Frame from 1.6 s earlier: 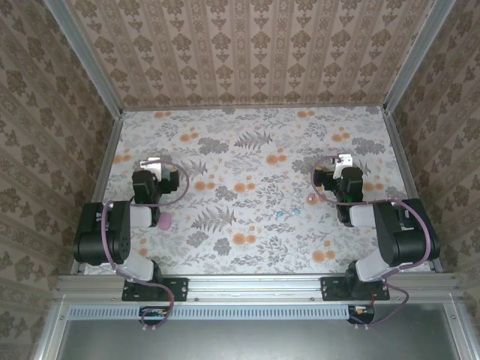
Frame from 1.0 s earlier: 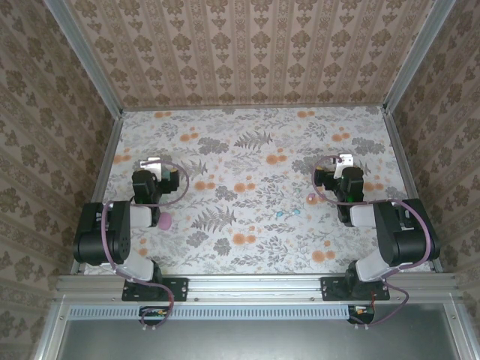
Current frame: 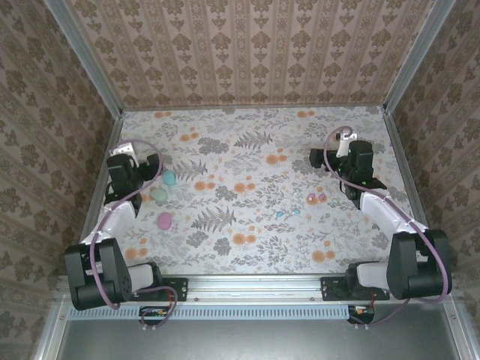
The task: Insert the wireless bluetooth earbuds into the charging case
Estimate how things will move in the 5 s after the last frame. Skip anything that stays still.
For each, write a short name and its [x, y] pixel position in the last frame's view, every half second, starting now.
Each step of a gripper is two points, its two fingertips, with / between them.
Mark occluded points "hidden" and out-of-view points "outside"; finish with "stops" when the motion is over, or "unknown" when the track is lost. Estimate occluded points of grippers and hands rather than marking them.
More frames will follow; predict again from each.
blue charging case: [169, 178] [169, 178] [169, 178] [180, 179] [224, 185] [237, 190] [238, 190] [241, 189] [241, 189] hidden hidden
robot's left gripper: [131, 164]/[154, 157] [158, 172]/[171, 168] [160, 178]/[174, 175] [168, 178]/[176, 177] [229, 184]/[236, 187] [233, 188]/[240, 191] [232, 191]/[245, 189] [239, 183]/[252, 177] [189, 178]/[202, 169] [162, 181]/[176, 170] [161, 182]/[175, 170]
robot's right gripper: [315, 150]/[340, 150] [298, 158]/[318, 160] [296, 163]/[316, 166] [297, 163]/[317, 166] [297, 167]/[317, 170] [300, 171]/[320, 175] [298, 172]/[318, 178] [278, 175]/[299, 178] [252, 184]/[269, 180] [235, 195]/[251, 187] [242, 195]/[256, 187]

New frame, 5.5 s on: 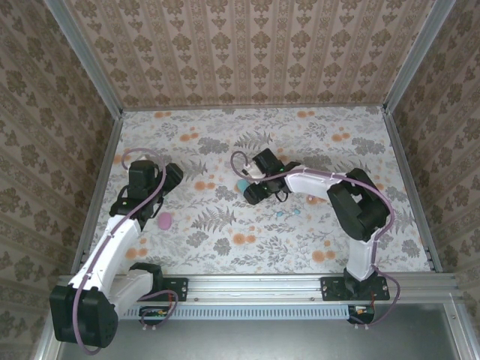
blue charging case: [244, 187] [244, 186] [244, 185] [243, 183] [242, 177] [241, 172] [241, 168] [241, 163] stops
robot's left gripper: [161, 182]/[176, 170] [162, 181]/[177, 170] [162, 181]/[178, 171] [184, 177]/[198, 169] [223, 170]/[234, 167] [236, 174]/[241, 173] [239, 171]/[241, 169] [237, 166]/[239, 163] [237, 166]/[239, 163] [237, 164]/[239, 162] [232, 167]/[240, 161]
robot's right gripper: [248, 197]/[259, 188] [242, 193]/[252, 182] [242, 193]/[250, 184] [240, 194]/[244, 187] [240, 182]/[242, 172] [240, 180]/[242, 171] [246, 175]/[250, 159] [245, 174]/[250, 157] [243, 170]/[247, 154] [242, 169]/[245, 155] [242, 166]/[244, 156]

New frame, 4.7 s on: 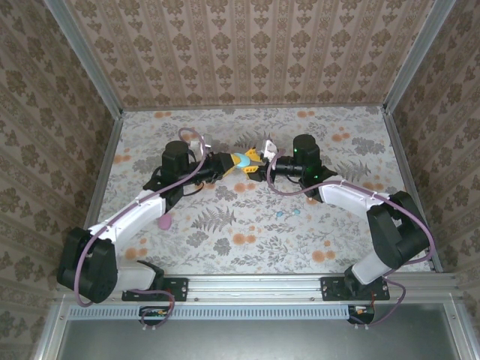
robot's left gripper: [237, 164]/[239, 161] [224, 160]/[235, 162] [231, 160]/[237, 177] [239, 162]/[243, 178] [239, 162]/[243, 176] [240, 161]/[244, 173] [240, 162]/[243, 171] [241, 160]/[243, 168] [241, 161]/[244, 169] [242, 163]/[245, 171] [239, 158]/[242, 166]
robot's right gripper: [242, 167]/[245, 157] [244, 164]/[244, 156] [247, 168]/[246, 160] [246, 170]/[246, 162] [246, 168]/[245, 160] [246, 169]/[245, 160] [246, 169]/[245, 160] [247, 168]/[247, 155] [248, 162]/[249, 149] [248, 153]/[251, 141] [274, 132]/[282, 129]

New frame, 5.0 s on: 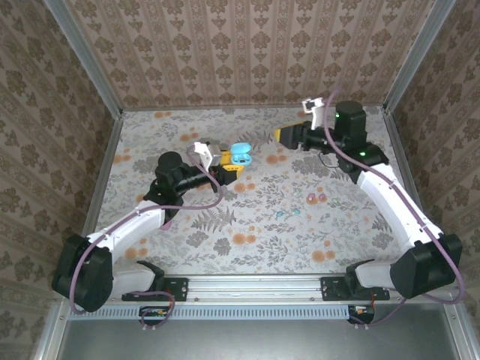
blue charging case: [241, 155] [235, 154] [233, 153] stops
robot's left gripper: [239, 158]/[242, 165] [233, 158]/[238, 165] [231, 157]/[236, 164] stops
robot's right gripper: [275, 132]/[284, 129] [297, 192]/[308, 197] [288, 210]/[300, 216] [287, 209]/[298, 216] [288, 208]/[299, 215] [288, 208]/[299, 214] [289, 205]/[299, 210] [286, 204]/[295, 208] [286, 206]/[296, 206] stops

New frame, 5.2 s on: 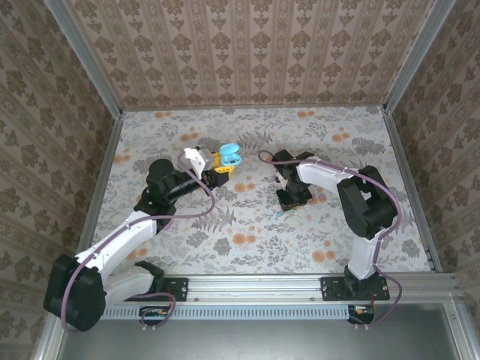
blue charging case: [230, 155] [230, 155] [229, 155] [218, 147] [222, 143] [228, 142] [233, 142] stops
blue earbud: [292, 210] [292, 210] hidden [263, 162] [260, 148] [253, 143] [244, 146] stops
robot's left gripper: [227, 158]/[232, 166] [227, 159]/[232, 166] [226, 158]/[231, 165] [215, 150]/[220, 157] [220, 147]/[224, 154] [231, 148]/[234, 156] [233, 146]/[236, 154] stops
robot's right gripper: [288, 209]/[294, 207] [289, 210]/[294, 208] [283, 198]/[287, 197] [263, 161]/[265, 164] [258, 144]/[259, 147] [247, 139]/[248, 141] [241, 141]/[243, 142] stops

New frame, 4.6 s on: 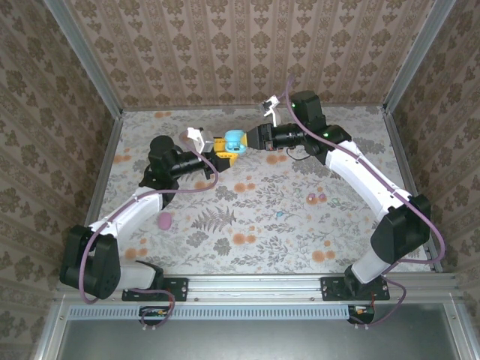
blue charging case: [235, 141] [237, 142] [238, 142] [234, 144] [230, 146] [226, 148] stops
blue earbud: [241, 147] [242, 148] [242, 148] [238, 150] [235, 151] [231, 152] stops
blue earbud: [280, 214] [280, 214] [280, 214] [280, 214] [280, 214] [280, 214] [279, 214] [278, 214] [276, 213] [269, 209] [266, 208]
robot's left gripper: [233, 146]/[237, 154] [235, 146]/[238, 154] [235, 146]/[239, 154] [235, 145]/[238, 153] [228, 146]/[233, 153] [223, 151]/[228, 159] stops
robot's right gripper: [241, 141]/[245, 141] [241, 141]/[244, 142] [241, 141]/[246, 141] [248, 137]/[254, 137] [278, 162]/[286, 165] [279, 214]/[288, 219] [274, 213]/[283, 218] [274, 210]/[282, 215] [274, 210]/[280, 215] [265, 203]/[272, 207] [264, 201]/[273, 205]

